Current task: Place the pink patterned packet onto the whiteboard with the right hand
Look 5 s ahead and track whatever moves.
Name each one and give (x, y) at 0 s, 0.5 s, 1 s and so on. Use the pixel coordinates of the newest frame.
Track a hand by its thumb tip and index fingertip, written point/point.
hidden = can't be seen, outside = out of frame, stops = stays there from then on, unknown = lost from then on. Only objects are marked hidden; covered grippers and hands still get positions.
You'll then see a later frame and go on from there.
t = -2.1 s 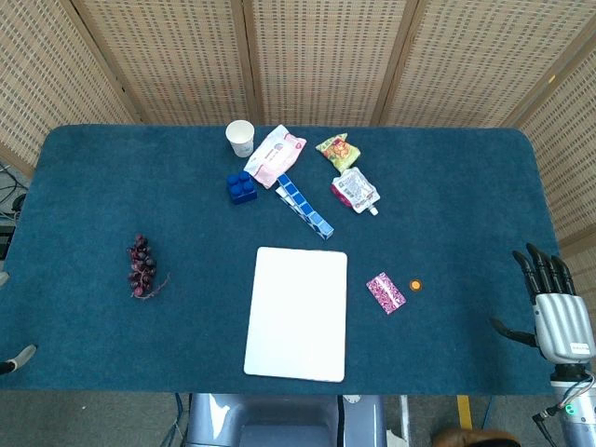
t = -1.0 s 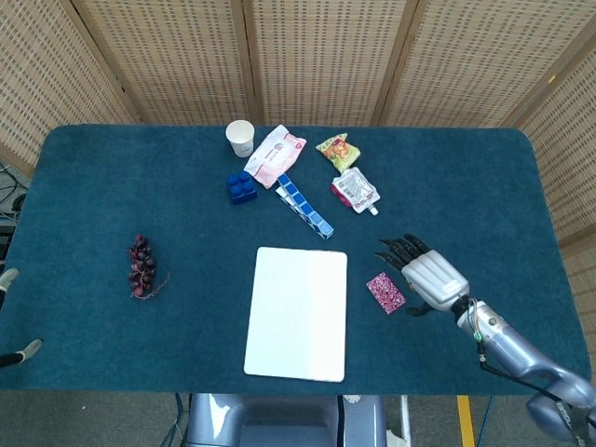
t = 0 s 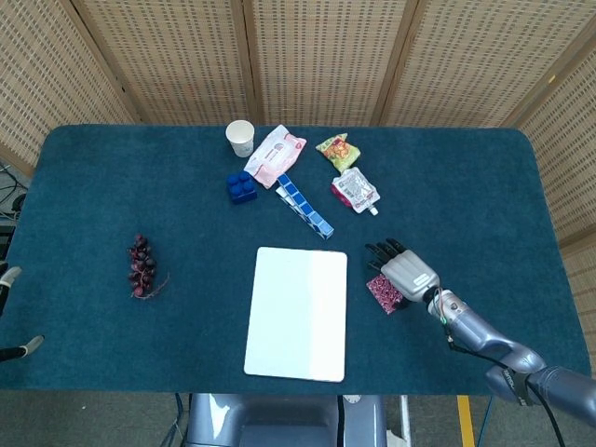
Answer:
pink patterned packet: (386, 293) (386, 293) (386, 293) (386, 294) (387, 295) (386, 296) (381, 297) (353, 297) (322, 303) (306, 308) (306, 308)
right robot hand: (395, 305)/(369, 264) (396, 309)/(371, 268) (397, 310)/(373, 270) (398, 310)/(374, 271) (400, 310)/(376, 274) (399, 312)/(376, 274) (394, 313)/(370, 273) (367, 314)/(340, 274) (336, 318)/(307, 272) (333, 314)/(306, 263) (372, 298)/(357, 256)

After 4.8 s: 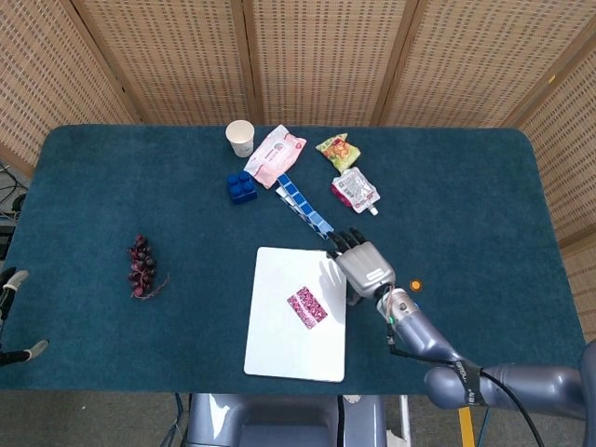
small round orange magnet: (415, 285) (415, 285) (415, 285) (415, 285) (415, 285) (413, 286) (407, 285) (358, 290) (321, 294) (311, 305) (317, 311)
left robot hand: (48, 341)/(27, 272) (50, 343)/(31, 273) (52, 343)/(34, 273) (54, 343)/(36, 274) stops
right robot hand: (349, 303)/(329, 254) (399, 293)/(389, 258) (406, 295)/(401, 264) (410, 296)/(407, 269) (412, 295)/(411, 274) (412, 294)/(411, 277) (406, 294)/(404, 276) (361, 299)/(353, 280) (324, 304)/(313, 284) (315, 314)/(301, 293) (322, 321)/(301, 292)

